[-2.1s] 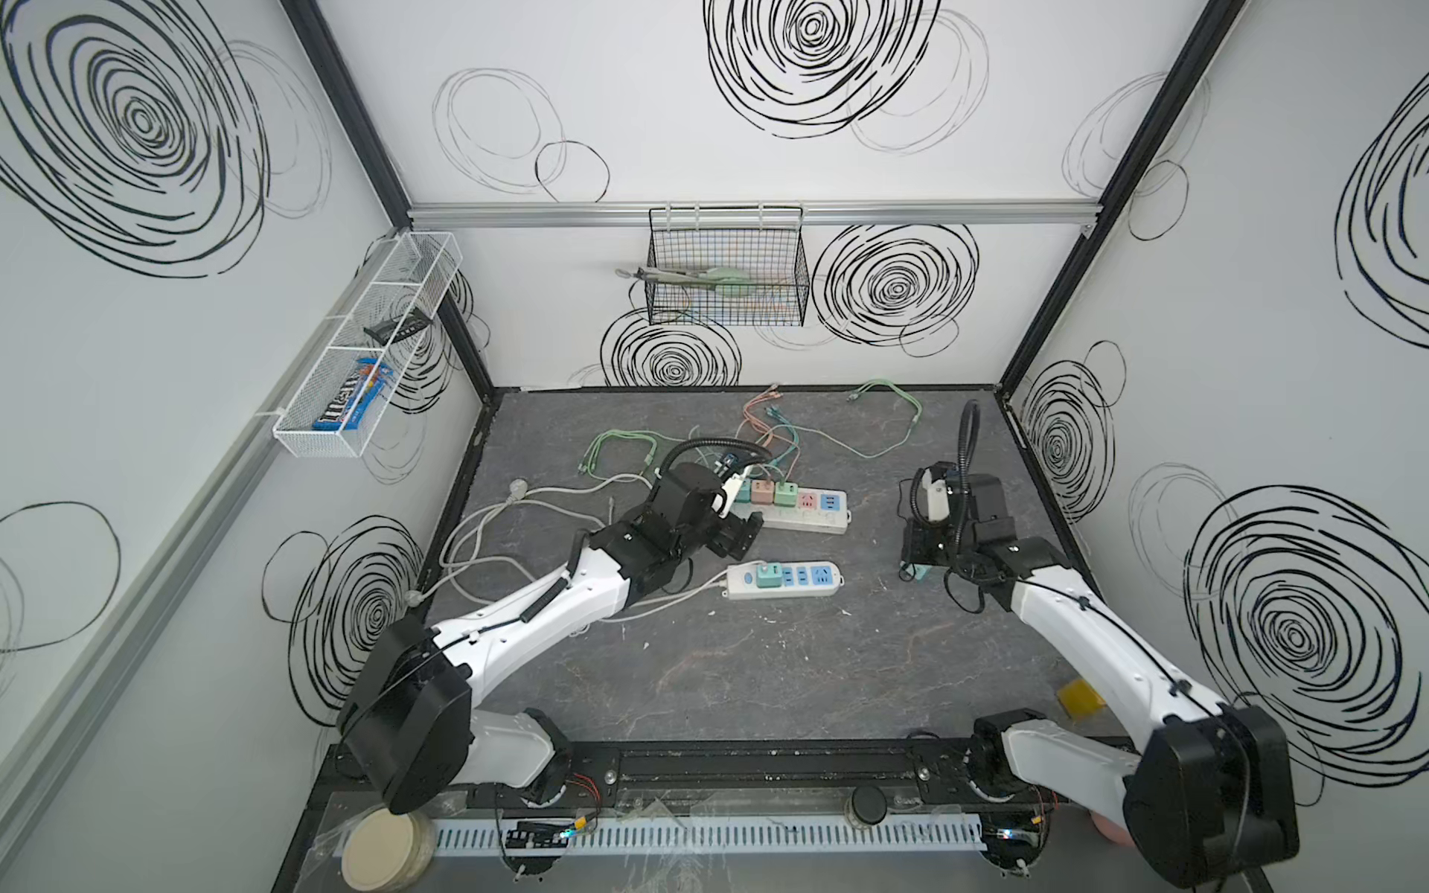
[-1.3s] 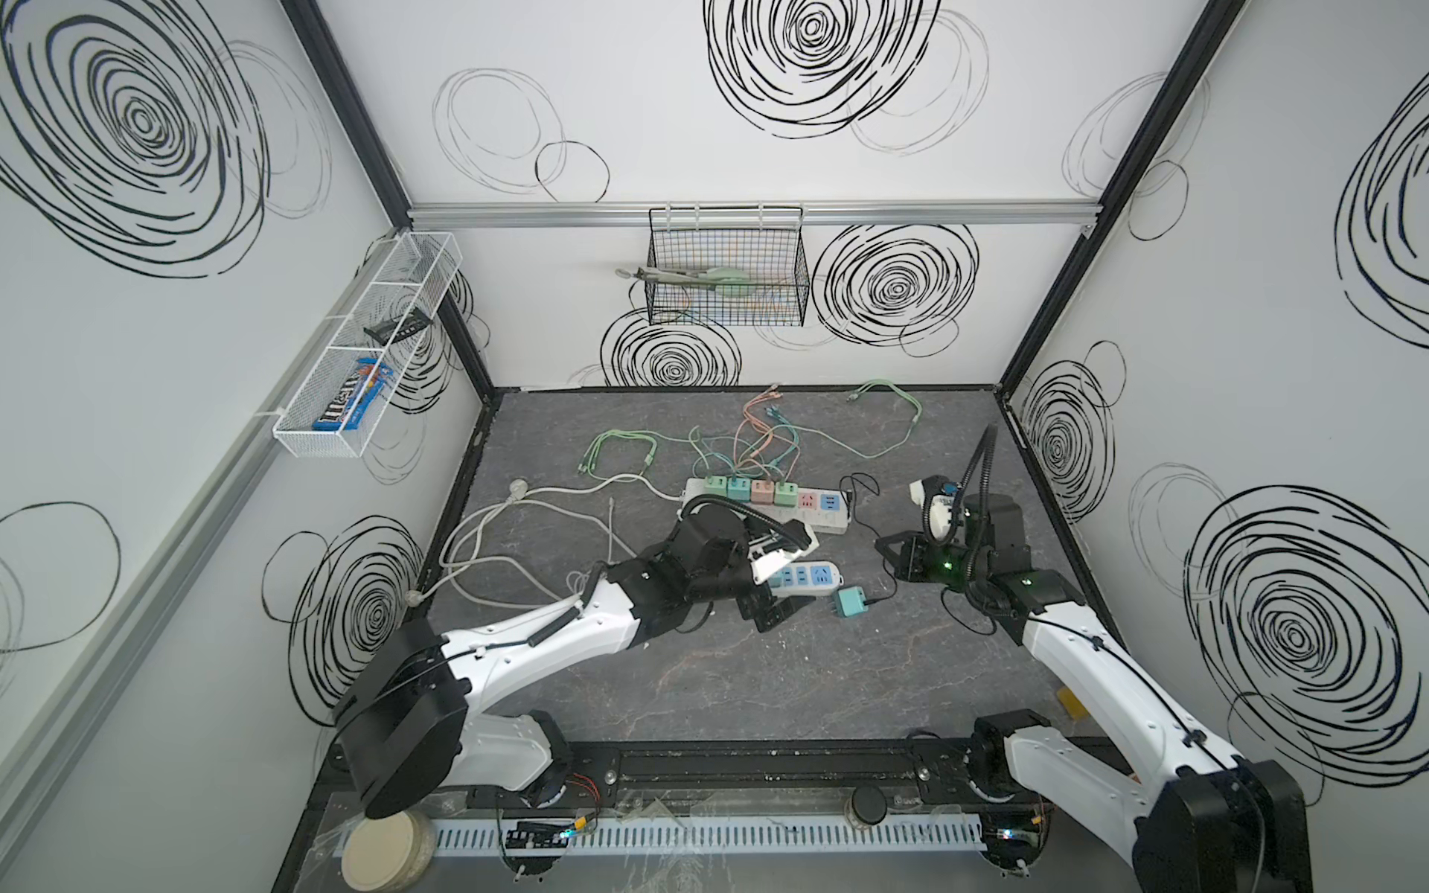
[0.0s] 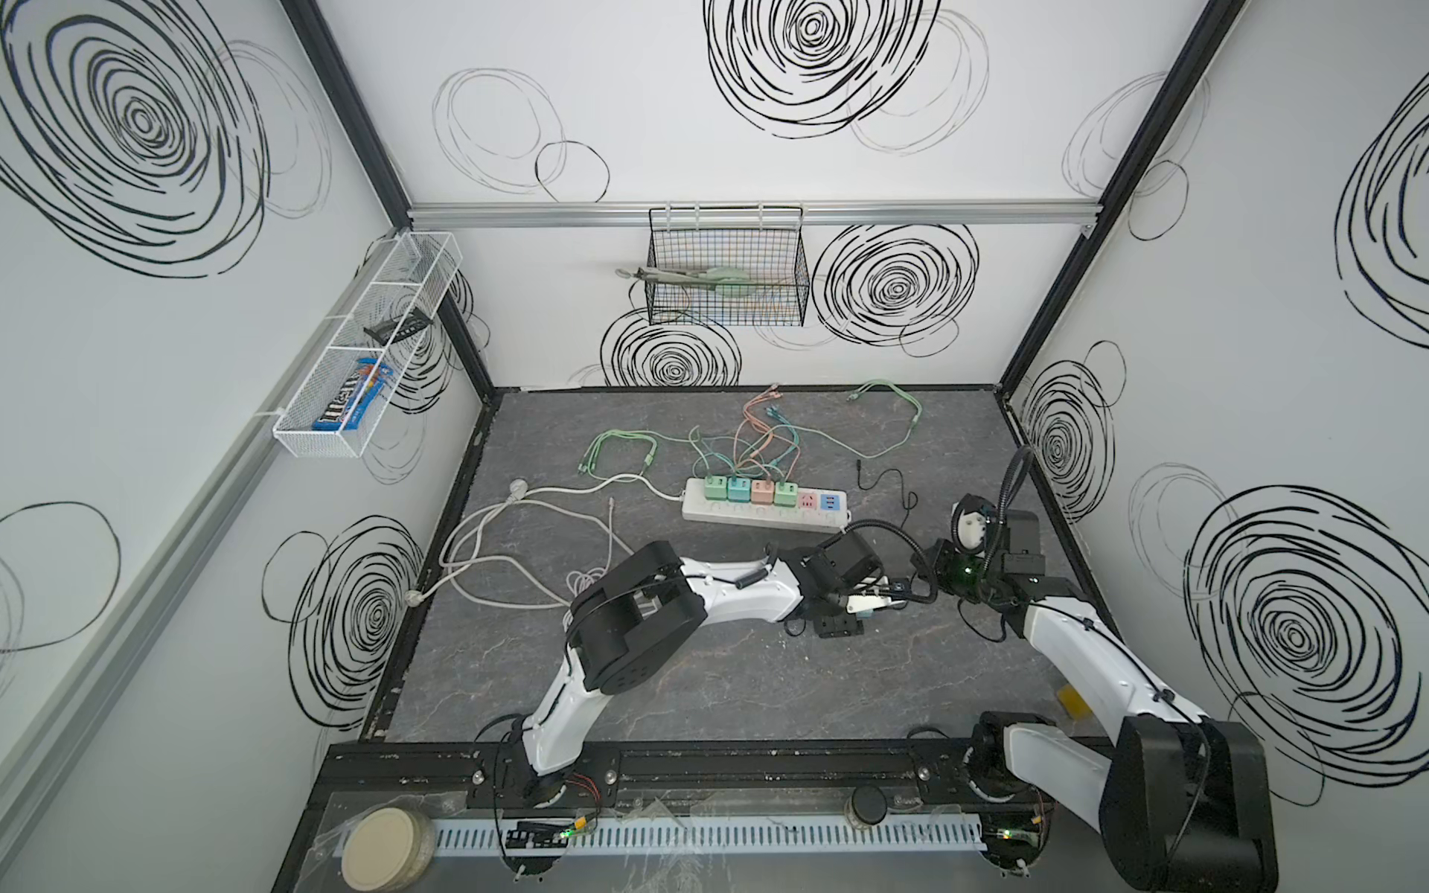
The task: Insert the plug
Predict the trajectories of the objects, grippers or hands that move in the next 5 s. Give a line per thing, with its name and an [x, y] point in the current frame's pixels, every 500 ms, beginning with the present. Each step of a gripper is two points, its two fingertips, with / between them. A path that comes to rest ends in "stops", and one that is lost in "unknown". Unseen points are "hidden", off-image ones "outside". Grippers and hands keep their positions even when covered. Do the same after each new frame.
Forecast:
teal plug with black cable: [864, 607] [869, 607] [852, 574] [845, 554] [843, 553] [845, 540] [858, 483] [830, 511] [816, 545] [816, 556] [816, 561]
robot's left gripper: [854, 579]/[861, 618] [859, 589]/[863, 613] [846, 537]/[851, 562] [843, 538]/[846, 565] [844, 539]/[847, 565] [841, 533]/[844, 560] [774, 470]/[814, 519] [683, 483]/[736, 508] [663, 493]/[717, 514] stops
robot's right gripper: [913, 559]/[915, 560] [915, 554]/[930, 564] [879, 541]/[903, 557] [857, 551]/[870, 554] [847, 556]/[856, 558] [842, 553]/[848, 554] [858, 483]/[869, 479] [836, 525]/[838, 512] [829, 566]/[827, 551] [831, 570]/[830, 554] [832, 578]/[830, 562]

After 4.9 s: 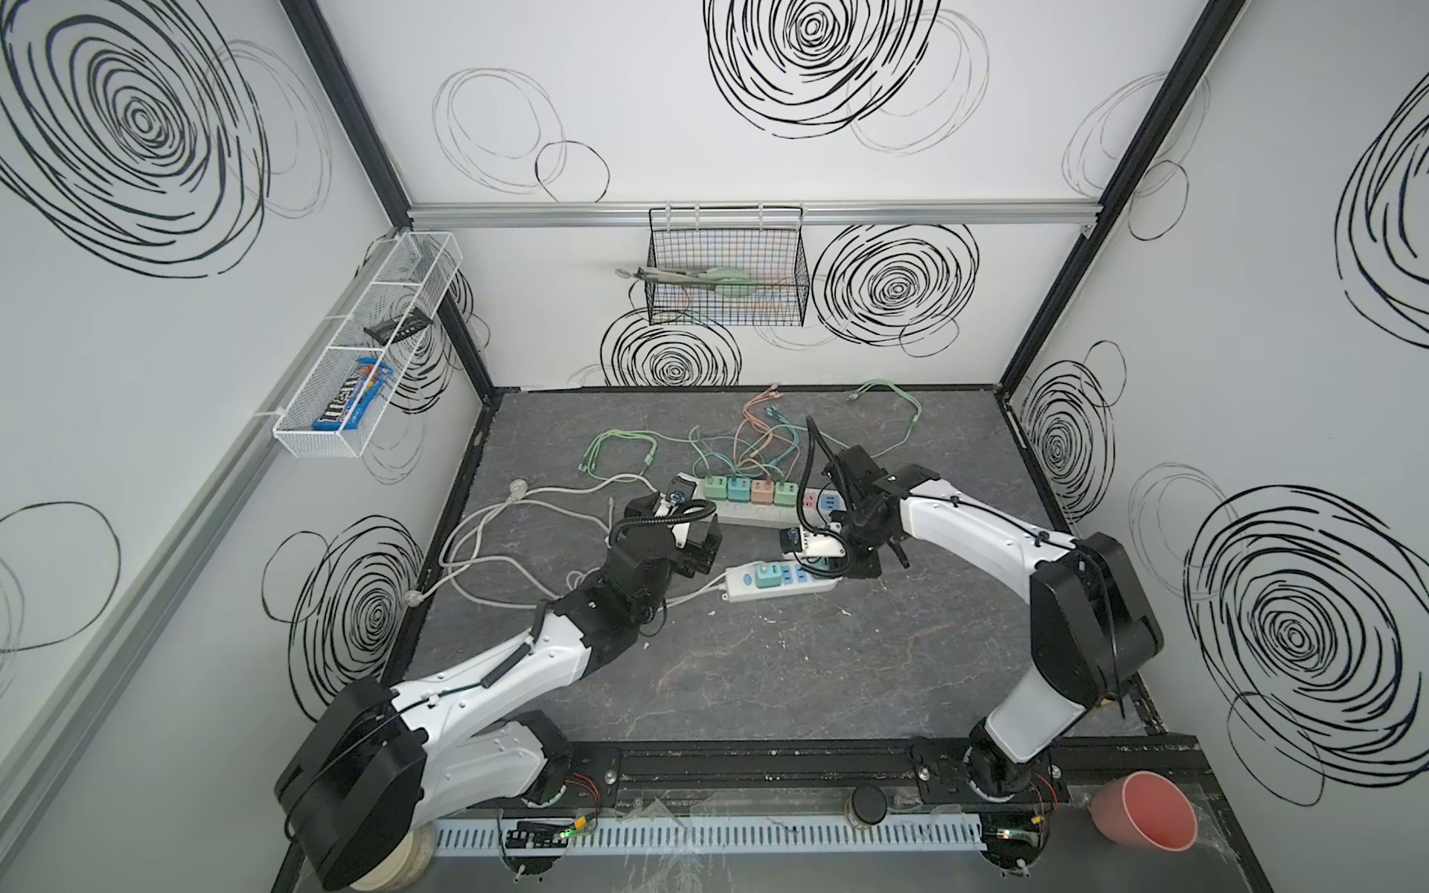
robot's left gripper: [662, 494]/[716, 514] [661, 494]/[715, 514] [654, 491]/[708, 509] [636, 484]/[692, 494] [602, 457]/[662, 454] [534, 501]/[591, 482] [501, 529]/[555, 505] [540, 513]/[594, 504] stops
robot's right gripper: [832, 576]/[829, 561] [824, 575]/[821, 560] [823, 576]/[821, 557] [837, 596]/[838, 541] [850, 521]/[886, 473] [951, 476]/[1009, 487] [972, 488]/[1026, 513] [965, 491]/[1018, 514] [944, 486]/[1001, 498] [957, 483]/[1015, 499] [919, 516]/[973, 522]

